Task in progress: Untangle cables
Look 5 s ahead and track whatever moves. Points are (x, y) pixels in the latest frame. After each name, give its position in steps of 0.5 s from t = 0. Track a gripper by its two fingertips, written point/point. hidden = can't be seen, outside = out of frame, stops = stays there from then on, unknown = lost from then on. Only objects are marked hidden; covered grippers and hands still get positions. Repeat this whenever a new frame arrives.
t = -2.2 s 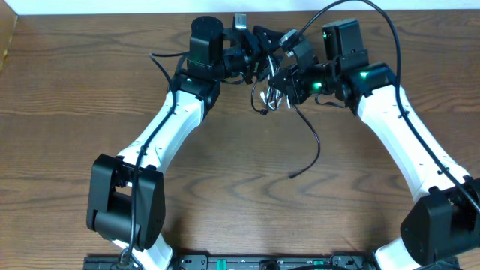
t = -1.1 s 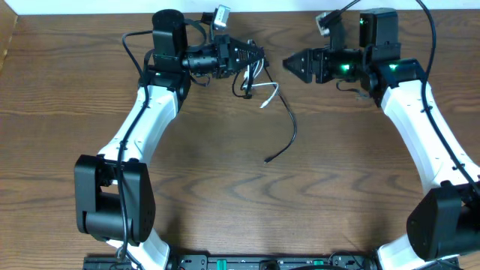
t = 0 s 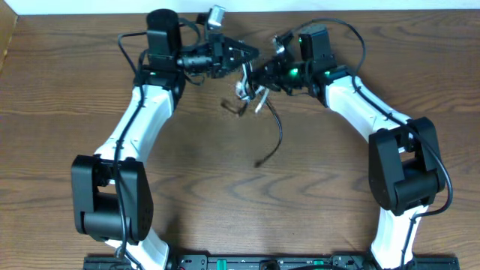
thin black cable: (263, 116) (277, 103) (321, 87) (307, 80) (278, 84) (241, 131) (259, 117) (215, 93) (207, 52) (196, 73) (195, 70)
black USB cable: (241, 96) (277, 85) (337, 102) (330, 69) (297, 55) (294, 89) (310, 79) (298, 59) (317, 76) (322, 87) (301, 93)
white cable: (250, 88) (277, 89) (327, 99) (329, 79) (307, 65) (290, 81) (305, 67) (292, 56) (309, 79) (319, 91) (302, 95)
robot's left gripper: (257, 53)/(257, 52) (226, 86)/(227, 85) (203, 85)/(204, 85) (220, 74)/(222, 74) (238, 58)/(262, 54) (264, 47)/(290, 50) (289, 60)/(291, 60) (214, 19)/(216, 19) (166, 19)/(168, 18) (173, 55)/(175, 54) (106, 60)/(107, 59)
robot's right gripper: (251, 78)/(251, 78) (335, 92)/(335, 92) (397, 100)/(397, 100) (330, 43)/(330, 43) (305, 16)/(305, 16) (303, 11)/(303, 11) (326, 14)/(326, 14) (396, 56)/(396, 56) (413, 85)/(413, 85) (426, 87)/(426, 87) outside

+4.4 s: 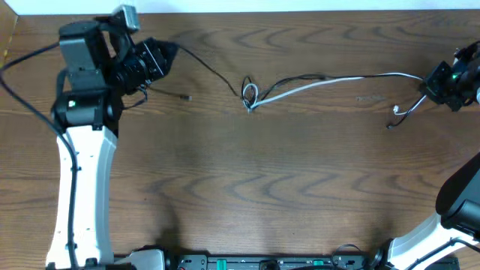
thin black cable: (197, 73) (195, 70) (194, 67) (192, 64) (199, 86) (209, 94) (218, 88) (229, 75) (333, 62) (438, 56) (448, 70)
black USB cable: (326, 86) (306, 92) (285, 98) (264, 103) (273, 114) (279, 117) (278, 117) (277, 117) (280, 116) (284, 116) (285, 116)
white cable: (323, 90) (305, 94) (288, 99) (270, 103) (267, 104) (265, 107) (265, 107) (265, 107) (267, 104) stops
robot's left gripper: (174, 46)/(175, 45) (116, 58)/(118, 57) (150, 54)/(151, 54) outside outside outside outside outside (178, 4)/outside (177, 9)/outside (177, 11)/(201, 0)
robot's right gripper: (422, 88)/(422, 88) outside (437, 78)/(437, 78) (338, 59)/(344, 61) (312, 62)/(335, 60) (245, 89)/(253, 66) (221, 68)/(215, 31) (220, 49)/(220, 49) outside outside outside

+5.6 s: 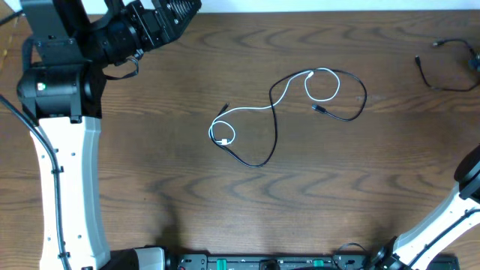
black USB cable: (285, 116) (285, 116) (285, 116) (285, 116) (285, 116) (276, 119) (270, 67) (309, 51) (375, 48) (448, 121) (468, 153)
white cable: (270, 105) (270, 105) (270, 105) (270, 105) (270, 105) (263, 111) (269, 96) (282, 84) (288, 80) (289, 83) (290, 86)
robot's left gripper: (177, 11)/(201, 1) (181, 29)/(206, 21) (200, 62)/(231, 56) (191, 59)/(223, 53) (190, 62)/(223, 56) (186, 71)/(219, 65) (185, 73)/(219, 67) (186, 70)/(219, 64) stops
robot's right gripper: outside (453, 77)/outside (350, 57)/(371, 64) (274, 85)/(283, 89) (270, 89)/(281, 94) (251, 101)/(251, 101) (270, 4)/(270, 4) outside outside outside outside

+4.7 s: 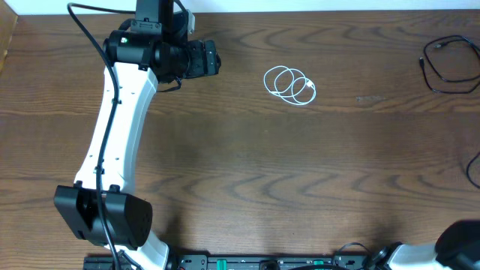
black USB cable: (474, 170) (463, 143) stops
white cable: (290, 86) (290, 86) (290, 86) (290, 86) (291, 89) (289, 91) (287, 91) (286, 93) (285, 94) (281, 93) (275, 90)
robot's left gripper: (186, 68)/(219, 62) (186, 67)/(219, 62) (178, 67)/(213, 62) (177, 70)/(212, 64) (177, 71)/(212, 66) (177, 71)/(212, 66) (177, 71)/(212, 66) (177, 71)/(212, 66) (177, 72)/(212, 66) (177, 72)/(212, 67) (178, 78)/(212, 73)
robot's right gripper: outside outside (342, 48)/(369, 55) (287, 76)/(301, 74) (289, 83)/(300, 84) (289, 83)/(297, 85) (282, 87)/(282, 87) (316, 68)/(316, 68) (291, 90)/(309, 92) (280, 94)/(294, 98) (270, 86)/(284, 87)

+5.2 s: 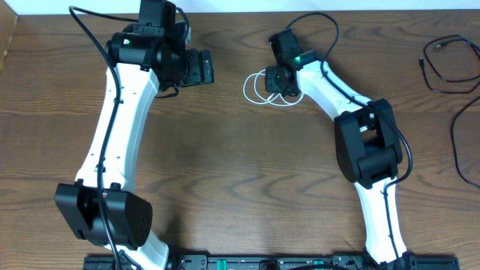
white cable: (273, 89) (281, 95) (294, 98) (297, 99) (297, 99) (296, 99) (276, 102) (318, 59) (402, 56) (476, 86) hidden
robot's left gripper: (178, 78)/(212, 73) (178, 76)/(212, 71) (178, 75)/(212, 70) (178, 75)/(213, 70) (217, 83)/(247, 82) (244, 91)/(266, 87) (246, 95)/(268, 90) (228, 89)/(251, 87) (211, 65)/(237, 65) stops
robot's right gripper: (271, 87)/(283, 88) (288, 100)/(288, 100) (307, 54)/(307, 54) (322, 53)/(332, 54) (319, 85)/(329, 87) (304, 98)/(312, 101) (278, 98)/(279, 98) (304, 69)/(304, 69) (433, 25)/(433, 25) outside outside

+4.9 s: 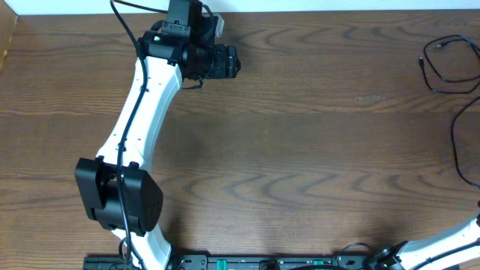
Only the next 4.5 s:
robot's left gripper: (213, 67)/(239, 66) (201, 53)/(236, 57) (191, 45)/(230, 51) (190, 45)/(230, 51) (190, 44)/(230, 51) (190, 45)/(230, 51) (190, 45)/(230, 52) (190, 45)/(230, 52) (190, 48)/(230, 54) (180, 73)/(219, 92)
robot's right gripper: outside (458, 52)/outside (404, 90)/(446, 100) (403, 93)/(447, 101) (364, 114)/(412, 100) (356, 139)/(402, 130) (352, 151)/(394, 146) stops

